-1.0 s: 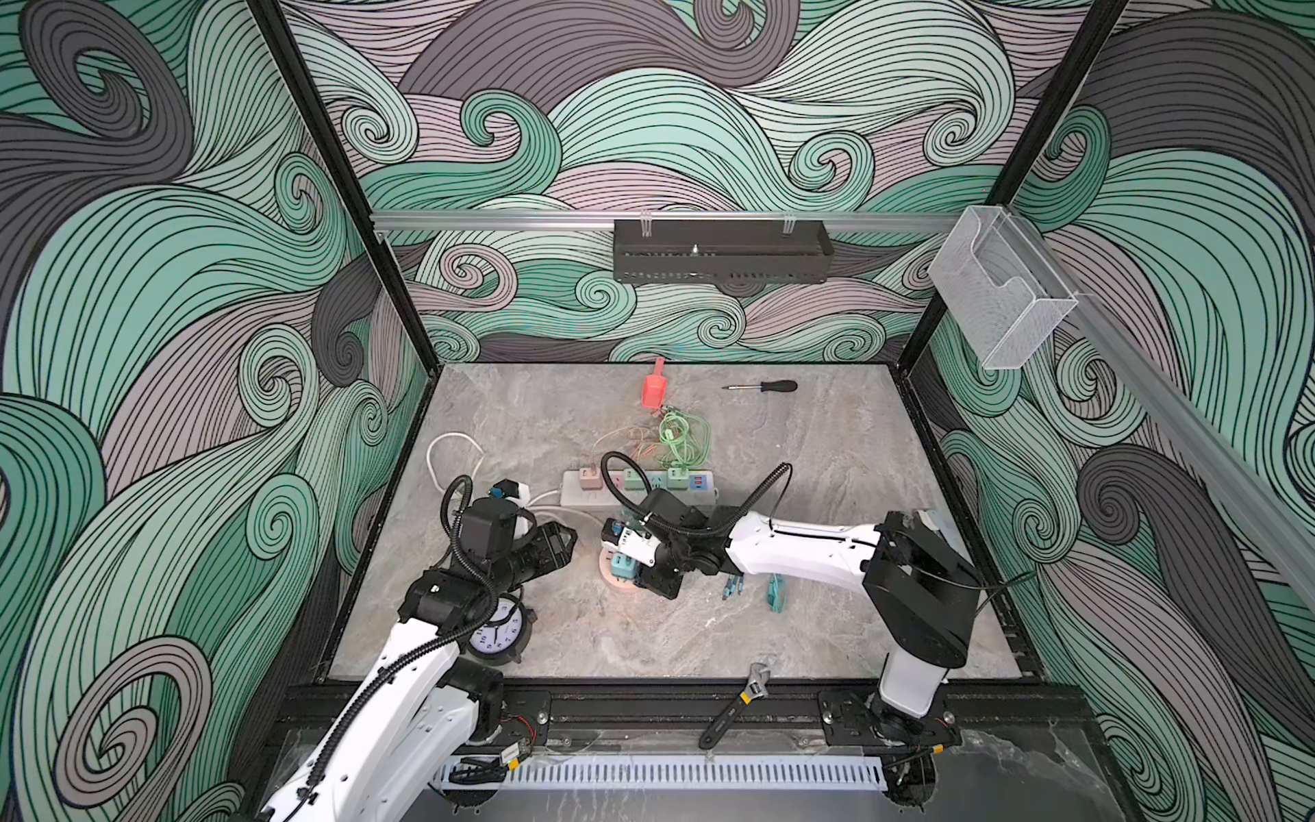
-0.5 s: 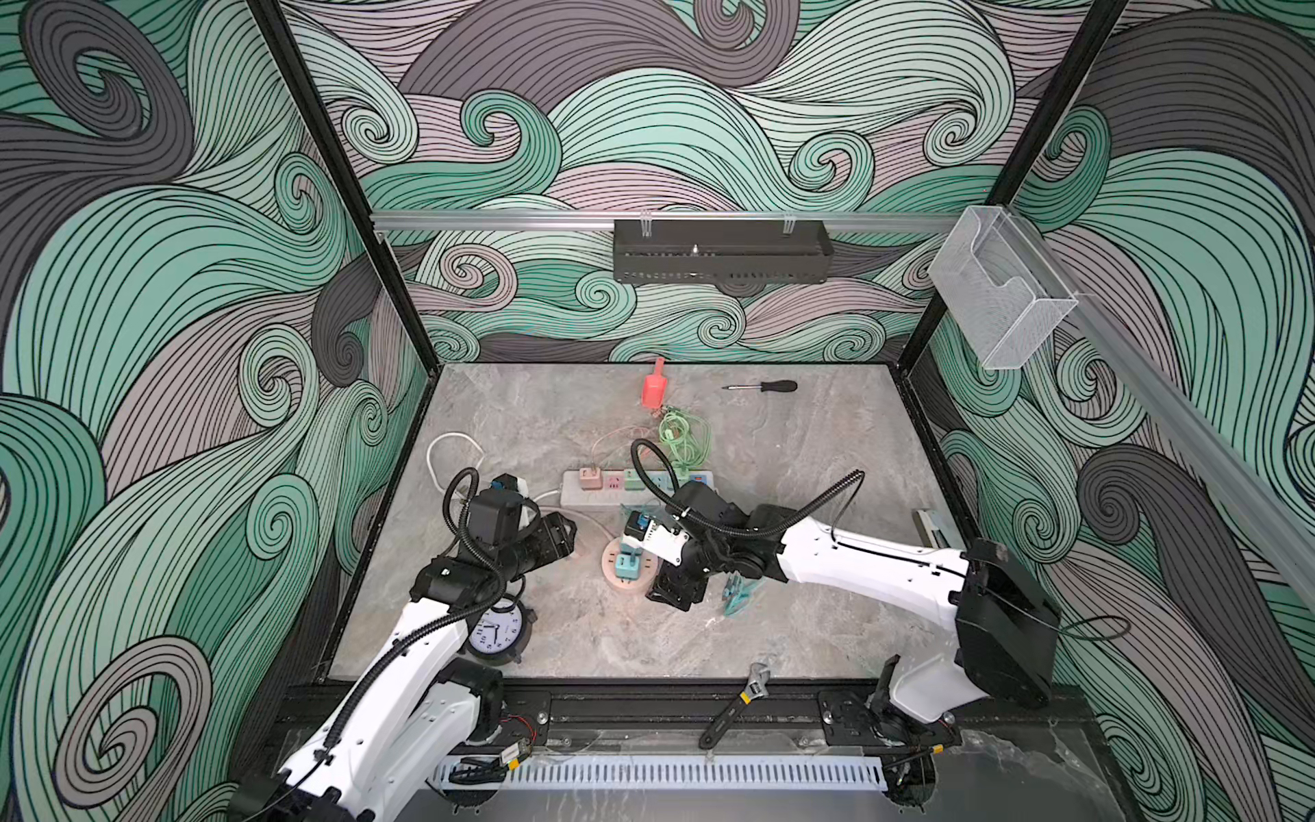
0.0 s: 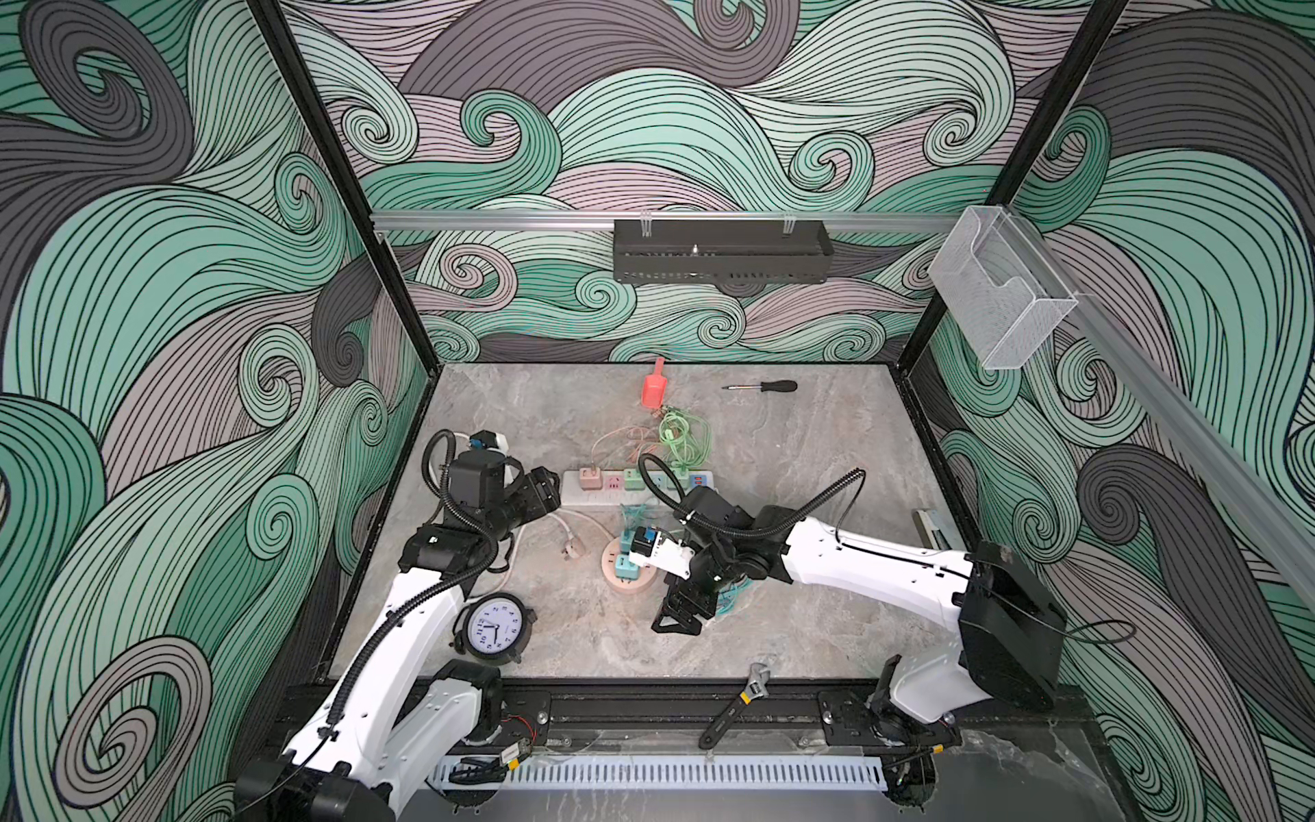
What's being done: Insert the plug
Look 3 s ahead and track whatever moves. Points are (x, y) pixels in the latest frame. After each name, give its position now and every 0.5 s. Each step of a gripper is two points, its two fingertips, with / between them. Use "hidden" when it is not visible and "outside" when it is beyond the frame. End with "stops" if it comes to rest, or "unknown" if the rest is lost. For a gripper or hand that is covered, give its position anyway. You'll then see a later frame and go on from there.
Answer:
robot's left gripper: (520, 493)/(557, 478) (490, 483)/(528, 463) (475, 477)/(520, 461) (478, 483)/(525, 475) stops
robot's right gripper: (655, 628)/(667, 585) (652, 653)/(654, 613) (672, 596)/(664, 552) (765, 457)/(806, 441) (832, 474)/(883, 479) (820, 476)/(868, 480) (818, 472)/(867, 475)

